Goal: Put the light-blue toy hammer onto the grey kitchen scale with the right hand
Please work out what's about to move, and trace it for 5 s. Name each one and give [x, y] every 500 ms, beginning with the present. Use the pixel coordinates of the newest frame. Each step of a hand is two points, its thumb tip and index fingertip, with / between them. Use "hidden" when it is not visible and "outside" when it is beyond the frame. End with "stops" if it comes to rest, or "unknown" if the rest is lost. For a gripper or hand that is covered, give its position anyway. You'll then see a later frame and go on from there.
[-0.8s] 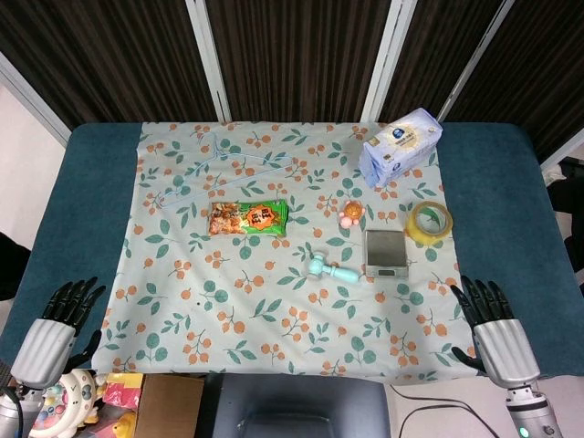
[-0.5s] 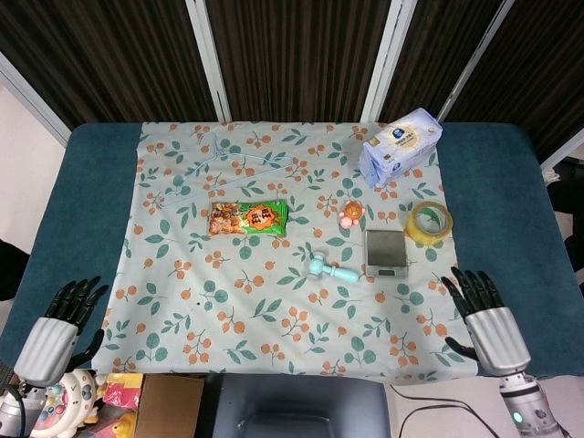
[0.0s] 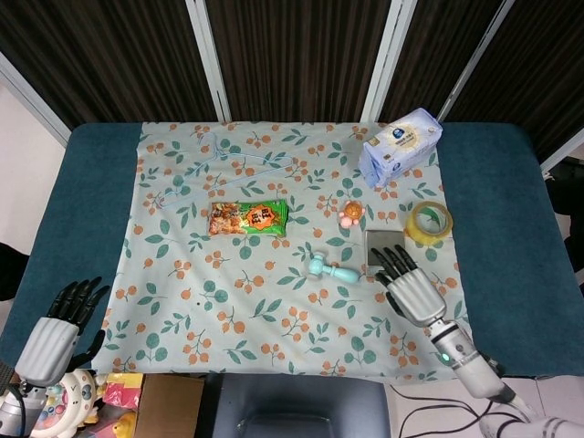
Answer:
light-blue toy hammer: [332, 270] [332, 270] [332, 270] [332, 270] [332, 270] [332, 270] [332, 270] [332, 270] [332, 270] [332, 269] [358, 256]
left robot hand: [102, 330]/[109, 287] [99, 331]/[106, 287] [98, 331]/[105, 287] [98, 331]/[104, 287] [97, 331]/[103, 287] [99, 332]/[105, 288] [97, 332]/[103, 288] [94, 332]/[101, 288] [93, 333]/[99, 289] stops
right robot hand: [387, 293]/[376, 275] [387, 283]/[380, 267] [382, 283]/[375, 269] [378, 283]/[370, 270] [375, 283]/[370, 271] [381, 279]/[370, 256] [359, 282]/[349, 258] [342, 285]/[333, 260] [342, 282]/[334, 261] [340, 278]/[334, 261] [360, 264]/[356, 245]

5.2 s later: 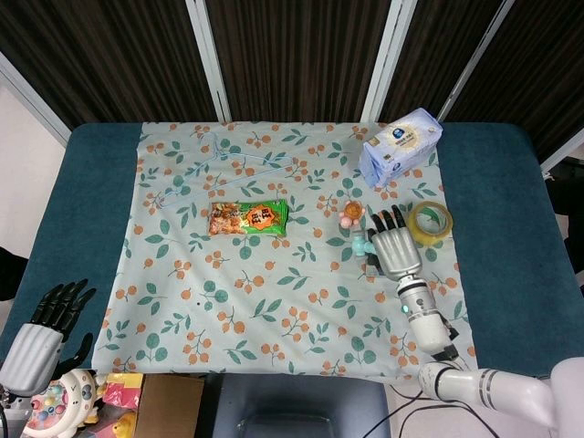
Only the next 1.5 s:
light-blue toy hammer: [376, 248] [389, 249] [393, 252] [393, 251]
right robot hand: [374, 256]/[370, 235] [396, 257]/[394, 239] [401, 260]/[399, 238] [410, 258]/[407, 213]

